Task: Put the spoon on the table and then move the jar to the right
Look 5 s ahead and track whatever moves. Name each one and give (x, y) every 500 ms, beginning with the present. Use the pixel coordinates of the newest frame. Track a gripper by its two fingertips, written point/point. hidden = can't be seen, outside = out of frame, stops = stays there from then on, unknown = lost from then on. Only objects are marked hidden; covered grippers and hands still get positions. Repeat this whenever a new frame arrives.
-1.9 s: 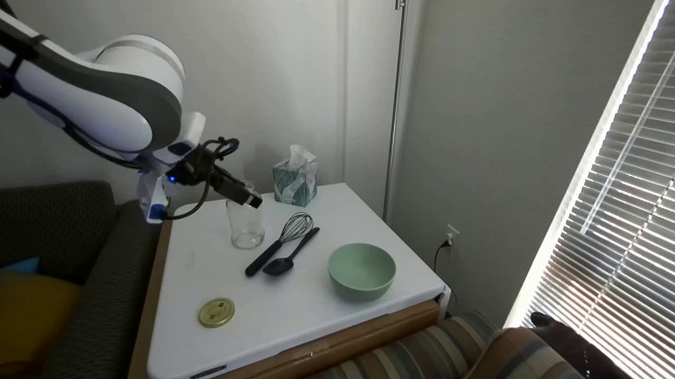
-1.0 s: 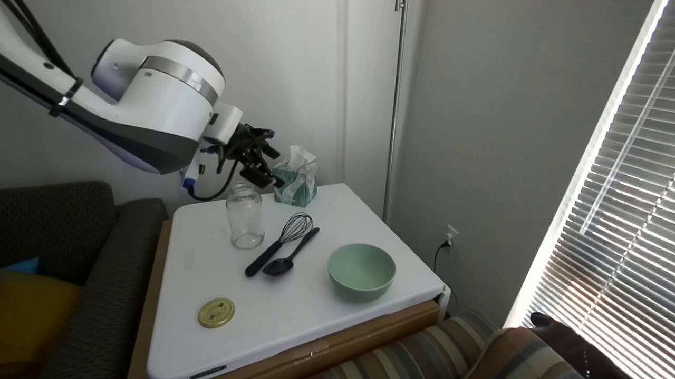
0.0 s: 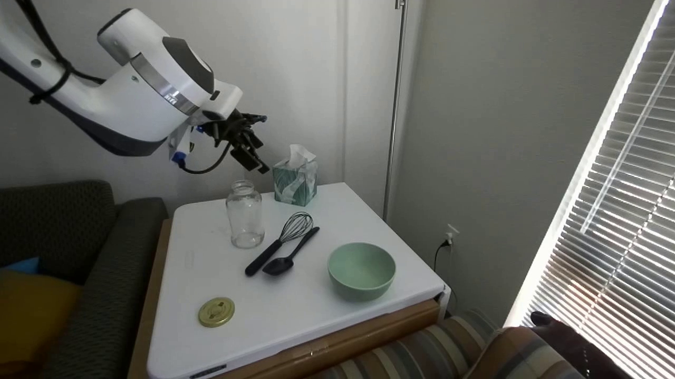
clear glass jar: (245, 216) (245, 216) (245, 216) (245, 216) (245, 216) (245, 216) (245, 216) (245, 216) (242, 217) (241, 209) (263, 208)
gripper: (266, 171)/(260, 148) (256, 179)/(253, 156) (244, 178)/(245, 156) (244, 169)/(247, 152) (251, 189)/(255, 173) (244, 198)/(248, 181) (239, 204)/(242, 185) (240, 215)/(244, 194) (240, 215)/(242, 204) (238, 214)/(238, 211) (243, 212)/(243, 210)

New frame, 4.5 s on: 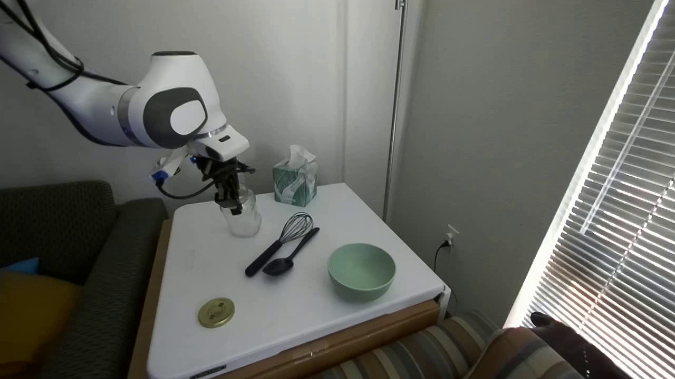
clear glass jar: (239, 210) (261, 208) (283, 206) (304, 205) (311, 220) (318, 234) (316, 241) (302, 234) (290, 235) (285, 256) (281, 274)
gripper: (238, 214)/(238, 211) (241, 213)/(242, 210) (266, 200)/(266, 197) (300, 199)/(300, 197) (315, 216)/(317, 214) (315, 240)/(317, 237) (303, 228)/(306, 225) (282, 211)/(285, 208) (274, 229)/(277, 226) (260, 265)/(264, 261) (262, 274)/(270, 267)

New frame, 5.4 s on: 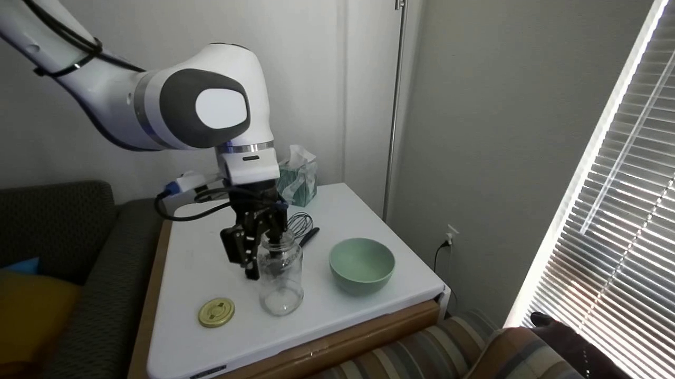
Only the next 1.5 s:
gripper: (255, 278)/(275, 260) (254, 259)/(280, 235) (257, 216)/(277, 195) (248, 174)/(255, 156)

